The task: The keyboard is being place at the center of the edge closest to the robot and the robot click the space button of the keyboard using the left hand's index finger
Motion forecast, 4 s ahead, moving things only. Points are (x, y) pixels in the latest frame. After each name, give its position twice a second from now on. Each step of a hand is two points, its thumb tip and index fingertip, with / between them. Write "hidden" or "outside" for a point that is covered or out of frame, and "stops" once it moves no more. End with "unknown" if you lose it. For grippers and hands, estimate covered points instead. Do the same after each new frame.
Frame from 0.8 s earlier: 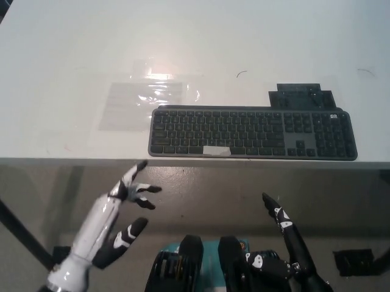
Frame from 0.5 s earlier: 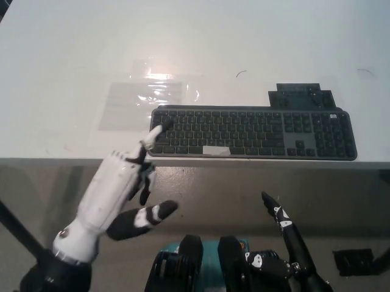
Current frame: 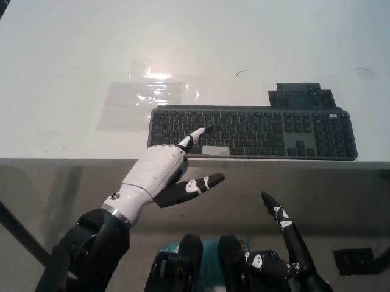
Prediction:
left robot hand: (223, 176)/(211, 128) (228, 177)/(214, 135) (231, 177)/(215, 142) (228, 179)/(212, 147) (239, 195)/(226, 150) (215, 214)/(212, 153) (165, 228)/(172, 178) (133, 225)/(147, 199) (121, 222)/(137, 202)

